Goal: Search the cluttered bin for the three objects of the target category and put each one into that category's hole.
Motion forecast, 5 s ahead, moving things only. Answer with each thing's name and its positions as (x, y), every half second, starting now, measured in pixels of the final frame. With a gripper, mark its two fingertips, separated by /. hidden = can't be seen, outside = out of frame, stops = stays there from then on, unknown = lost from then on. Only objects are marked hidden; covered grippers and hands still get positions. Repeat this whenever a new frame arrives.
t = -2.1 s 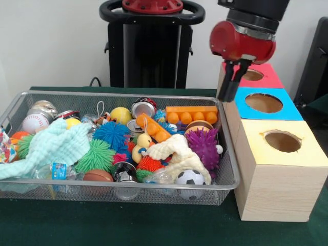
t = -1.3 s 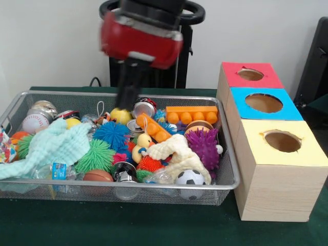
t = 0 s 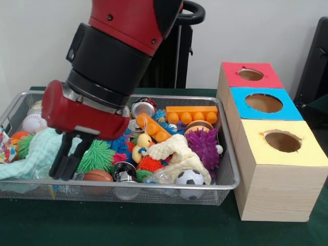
gripper: (55, 178)/(55, 178) (65, 168)/(65, 168) (46, 150)/(46, 150) (26, 141)/(26, 141) (11, 144)/(11, 144) (10, 143)/(6, 143) (16, 141)/outside (9, 143)/outside (8, 146)/outside (10, 150)/outside (6, 150)/outside

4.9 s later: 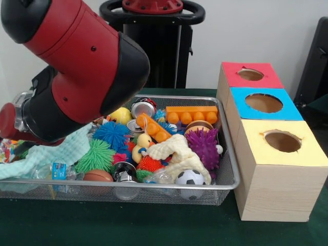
gripper: (5, 149)/outside outside outside outside (6, 114)/outside (19, 116)/outside (15, 122)/outside (16, 121)/outside (17, 121)/outside (20, 123)/outside (29, 132)/(8, 133)

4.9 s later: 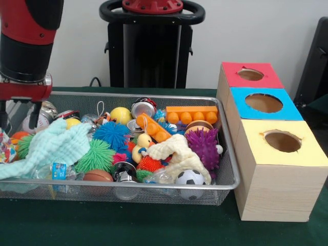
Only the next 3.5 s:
gripper: (25, 128)/(2, 128) (35, 138)/(15, 140) (42, 160)/(22, 163) (43, 164)/(24, 167) (43, 164)/(23, 167) (26, 156)/(4, 157) (7, 140)/outside (17, 140)/outside

